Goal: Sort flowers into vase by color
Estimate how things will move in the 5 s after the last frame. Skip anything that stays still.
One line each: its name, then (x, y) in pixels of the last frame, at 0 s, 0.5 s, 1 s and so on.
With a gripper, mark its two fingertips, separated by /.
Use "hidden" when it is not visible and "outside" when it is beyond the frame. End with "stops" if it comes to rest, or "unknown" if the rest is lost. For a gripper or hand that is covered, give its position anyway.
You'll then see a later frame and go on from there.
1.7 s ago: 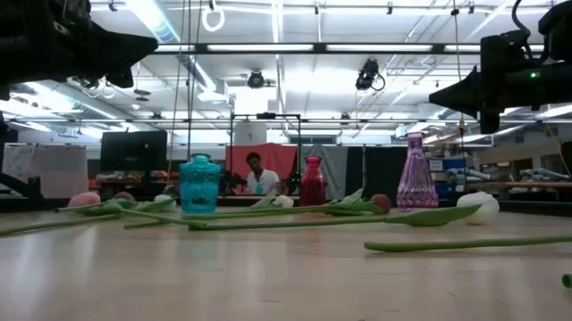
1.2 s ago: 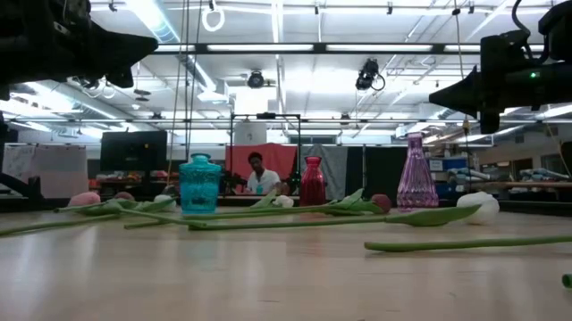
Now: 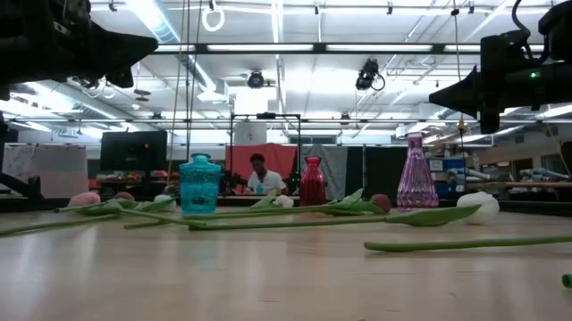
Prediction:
robot's left gripper: (157, 45)/(157, 44) (157, 44)/(157, 44) (157, 36)/(156, 36) (172, 52)/(172, 52) (214, 61)/(214, 61) (243, 74)/(246, 70) (248, 107)/(252, 102) (273, 135)/(279, 131) (337, 164)/(345, 162) (375, 181)/(381, 177) (381, 195)/(389, 194)
robot's right gripper: (429, 99)/(429, 101) (429, 99)/(429, 101) (429, 88)/(429, 90) (430, 74)/(430, 76) (413, 77)/(413, 79) (397, 51)/(396, 59) (391, 50)/(391, 57) (388, 45)/(388, 51) (409, 62)/(411, 66) (412, 70)/(414, 73) (411, 73)/(413, 76)

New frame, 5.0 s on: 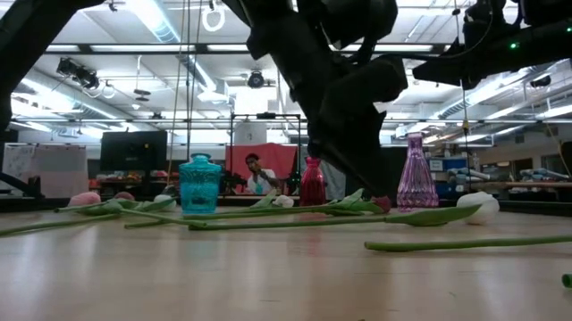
white tulip: (366, 219) (369, 203) (374, 177) (380, 133) (387, 98) (392, 79) (398, 49) (412, 58) (419, 76) (427, 103) (427, 109)
dark red tulip: (299, 210) (300, 204) (302, 196) (307, 199) (313, 206) stops
pink tulip: (286, 211) (286, 206) (286, 196) (290, 201) (293, 210) stops
robot's left gripper: (381, 195)/(389, 194) (383, 223)/(392, 223) (367, 212)/(368, 212) (379, 108)/(379, 108) (385, 109)/(385, 109) (402, 60)/(402, 59) (401, 28)/(401, 28) (414, 34)/(414, 33) (422, 63)/(422, 63) (434, 102)/(437, 100) (422, 101)/(426, 95)
robot's right gripper: (411, 73)/(413, 76) (411, 74)/(413, 78) (410, 73)/(412, 77) (416, 71)/(418, 75) (445, 39)/(445, 44) (461, 10)/(456, 16) (462, 4)/(457, 11) (461, 7)/(457, 13) (461, 7)/(456, 14) (460, 9)/(456, 16) (460, 12)/(455, 19)

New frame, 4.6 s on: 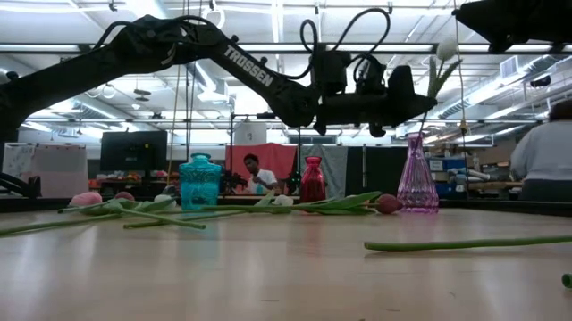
teal glass vase: (199, 185) (199, 185) (199, 185) (199, 185) (199, 185) (194, 185) (184, 184) (174, 182) (167, 184) (162, 187) (156, 190)
dark red tulip: (313, 206) (313, 206) (313, 206) (313, 206) (313, 206) (313, 206) (308, 207) (300, 208) stops
robot's left gripper: (433, 102)/(437, 98) (418, 107)/(423, 102) (389, 153)/(392, 152) (359, 168)/(362, 168) (275, 177)/(281, 180) (259, 194)/(267, 195) (244, 210)/(251, 212) (246, 214)/(254, 214) (237, 204)/(242, 205) (202, 128)/(199, 129) (171, 125)/(150, 133)

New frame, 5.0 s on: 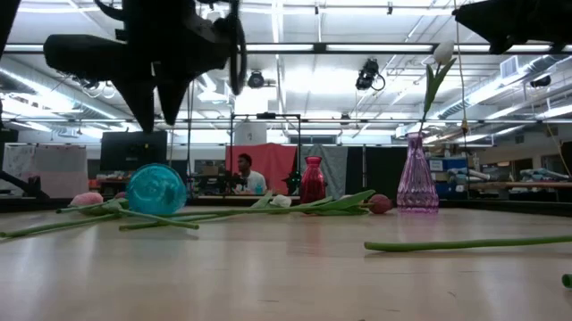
teal glass vase: (156, 190) (153, 190) (150, 190) (153, 190) (148, 190) (151, 190) (151, 190) (153, 190) (155, 190) (168, 179) (220, 151)
robot's left gripper: (171, 125)/(150, 133) (178, 155)/(135, 154) (225, 96)/(194, 101) (194, 110)/(167, 109) (166, 144)/(117, 143) (177, 154)/(131, 155) (158, 182)/(116, 179) (149, 202)/(111, 198) (156, 200)/(129, 197) (173, 186)/(148, 186) (241, 134)/(226, 137)
robot's right gripper: (459, 11)/(455, 17) (457, 19)/(453, 26) stops

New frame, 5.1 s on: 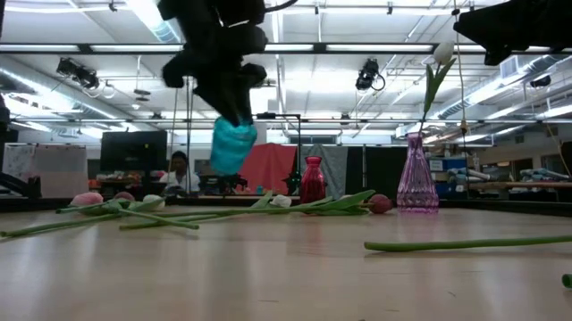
white tulip: (220, 214) (220, 214) (220, 214) (220, 214) (220, 214) (220, 214) (220, 214) (224, 213) (234, 211) (284, 143) (318, 101)
teal glass vase: (232, 144) (255, 157) (242, 179) (238, 184) stops
dark red tulip: (299, 209) (299, 209) (299, 209) (299, 209) (299, 209) (299, 209) (299, 209) (299, 209) (301, 210) (308, 215) (311, 216)
pink tulip: (290, 211) (290, 211) (290, 211) (290, 211) (290, 211) (290, 211) (290, 211) (290, 212) (290, 212) (308, 217) (322, 218)
robot's left gripper: (251, 125)/(240, 126) (276, 131)/(274, 130) (245, 159)/(251, 154) (241, 164)/(249, 159) (246, 118)/(253, 116) (245, 157)/(254, 151) (238, 200)/(248, 202) (237, 217)/(249, 220) (238, 220)/(239, 220) (279, 148)/(279, 148) (325, 96)/(325, 96)
robot's right gripper: (459, 19)/(454, 27) (460, 20)/(454, 28) (460, 19)/(454, 27) (461, 18)/(454, 26) (460, 20)/(454, 28) (461, 11)/(455, 19) (462, 10)/(456, 18) (462, 10)/(456, 18) (462, 9)/(456, 17) (461, 10)/(455, 19) outside

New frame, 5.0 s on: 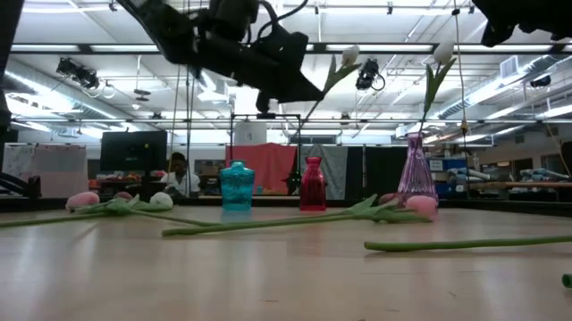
white tulip: (318, 101) (375, 64) (389, 44) (401, 46) (410, 74) (416, 102) (420, 107) stops
dark red tulip: (311, 216) (311, 216) (311, 216) (311, 216) (311, 216) (311, 216) (311, 216) (311, 216) (311, 216) (311, 216) (324, 213)
pink tulip: (322, 218) (320, 219) (320, 219) (320, 219) (320, 219) (320, 219) (320, 219) (320, 219) (320, 219) (320, 219) (308, 220)
robot's left gripper: (325, 96)/(325, 96) (380, 51)/(380, 51) (389, 14)/(389, 14) (401, 22)/(401, 22) (413, 59)/(413, 59) (421, 93)/(422, 92) (403, 110)/(411, 109) (353, 159)/(360, 157) (334, 194)/(344, 193) (336, 214)/(345, 215) (331, 201)/(331, 201)
robot's right gripper: outside outside outside outside outside outside outside/(462, 3) outside/(461, 6) stops

